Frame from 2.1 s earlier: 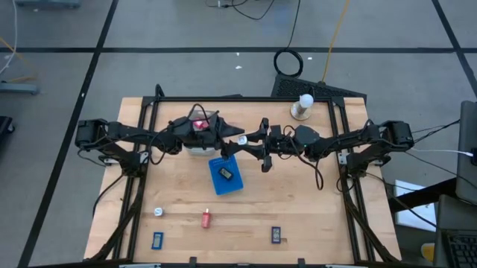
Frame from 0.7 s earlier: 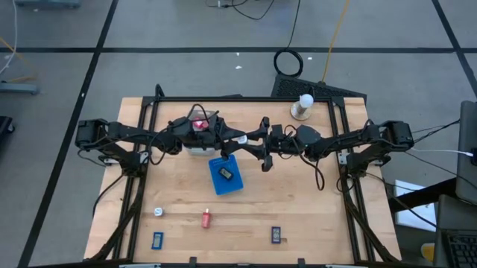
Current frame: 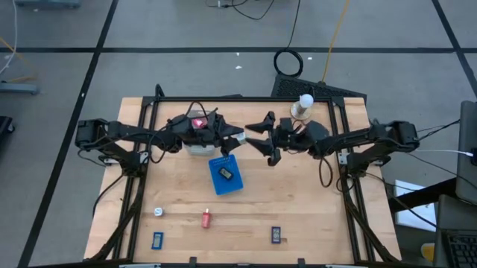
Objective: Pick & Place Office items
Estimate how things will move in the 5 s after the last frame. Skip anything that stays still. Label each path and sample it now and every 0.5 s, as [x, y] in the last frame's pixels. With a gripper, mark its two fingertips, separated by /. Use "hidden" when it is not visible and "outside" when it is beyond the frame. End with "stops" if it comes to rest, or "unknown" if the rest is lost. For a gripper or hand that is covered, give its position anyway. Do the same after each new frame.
small green bottle with white cap: [241, 138] [238, 125] [233, 115] [218, 113] [198, 116] hidden hidden [196, 130] stops
robot's left gripper: [247, 140]/[243, 131] [244, 125]/[240, 117] [238, 114]/[235, 109] [223, 109]/[223, 105] [193, 116]/[199, 114] [193, 123]/[202, 121] [195, 124]/[204, 122] [198, 124]/[207, 123] [214, 120]/[222, 119] [228, 116]/[230, 121] [209, 119]/[206, 129]
robot's right gripper: [246, 138]/[245, 126] [278, 113]/[280, 101] [301, 111]/[302, 100] [300, 113]/[301, 103] [300, 113]/[301, 104] [300, 113]/[301, 104] [299, 113]/[301, 104] [299, 113]/[301, 104] [300, 114]/[301, 104] [295, 119]/[296, 110] [288, 126]/[287, 118]

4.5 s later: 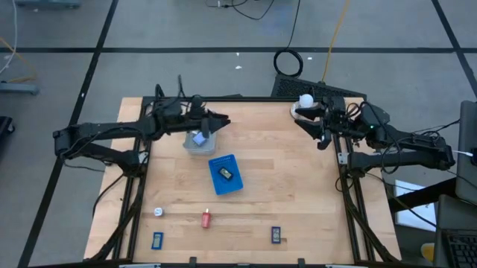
robot's left gripper: [228, 116]/[230, 121] [209, 119]/[206, 129] [196, 127]/[192, 138] [188, 126]/[183, 137] [182, 126]/[176, 137] [182, 143]/[173, 155] [183, 155]/[173, 168] [183, 155]/[173, 168] [184, 150]/[176, 163] stops
robot's right gripper: [295, 119]/[296, 110] [288, 126]/[287, 118] [270, 166]/[269, 157] [280, 199]/[279, 187] [293, 263]/[291, 252] outside [274, 264]/[280, 258] [274, 242]/[282, 237] [275, 241]/[287, 235] [269, 238]/[282, 237] [267, 235]/[280, 234]

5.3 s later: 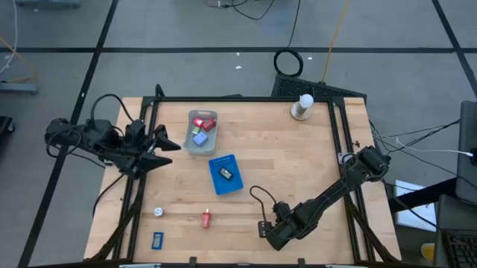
robot's left gripper: [180, 148]/[172, 161] [170, 142]/[160, 155] [168, 141]/[157, 154] [168, 141]/[157, 154] [167, 140]/[157, 153] [166, 139]/[155, 152] [166, 138]/[155, 151] [166, 137]/[155, 150] [166, 137]/[155, 150] stops
robot's right gripper: [268, 235]/[281, 235] [268, 236]/[281, 236] [269, 240]/[282, 240] [273, 241]/[285, 240] [278, 239]/[290, 238] [276, 239]/[288, 236] [272, 242]/[283, 239] [271, 237]/[282, 234] [273, 234]/[284, 231] [262, 234]/[273, 233] [261, 236]/[272, 236]

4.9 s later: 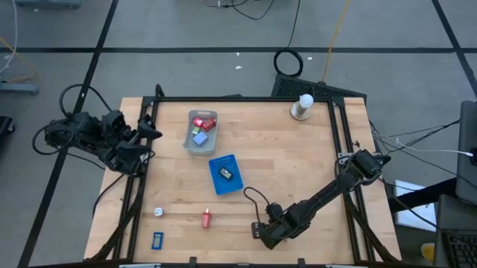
robot's left gripper: [163, 135]/[152, 148] [163, 135]/[152, 148] [163, 135]/[152, 149] [162, 133]/[151, 147] [161, 132]/[149, 146] [161, 132]/[149, 145] [161, 131]/[150, 144] [161, 131]/[150, 144] [160, 130]/[149, 143] [158, 126]/[145, 138] [190, 152]/[183, 162]
robot's right gripper: [261, 236]/[272, 236] [270, 235]/[282, 235] [274, 234]/[286, 233] [274, 233]/[285, 230] [272, 233]/[282, 227] [272, 225]/[282, 219] [276, 221]/[286, 216] [275, 224]/[286, 220] [274, 228]/[284, 224] [255, 224]/[263, 219] [250, 231]/[254, 222]

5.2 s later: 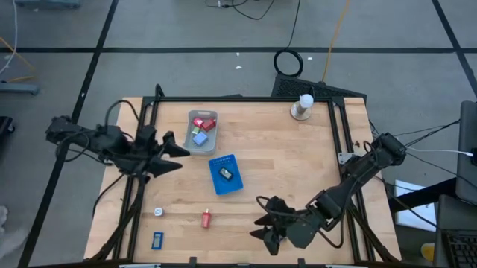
robot's right gripper: [250, 234]/[254, 224] [255, 236]/[258, 226] [260, 236]/[262, 224] [256, 224]/[259, 212] [255, 209]/[260, 198] [255, 202]/[261, 193] [254, 206]/[260, 197] [256, 210]/[260, 200] [265, 215]/[270, 205] [259, 234]/[266, 225] [265, 237]/[273, 229]

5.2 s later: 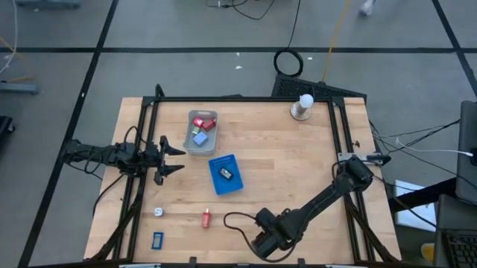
dark blue rectangular box: hidden hidden hidden hidden hidden hidden hidden hidden hidden [239, 185] [231, 172]
robot's right gripper: [267, 237]/[274, 229] [271, 236]/[278, 228] [271, 233]/[280, 223] [269, 233]/[280, 223] [269, 237]/[279, 227] [273, 238]/[281, 228] [277, 235]/[281, 229] [269, 226]/[273, 220] [253, 210]/[255, 203] [237, 192]/[238, 183] [228, 167]/[230, 160]

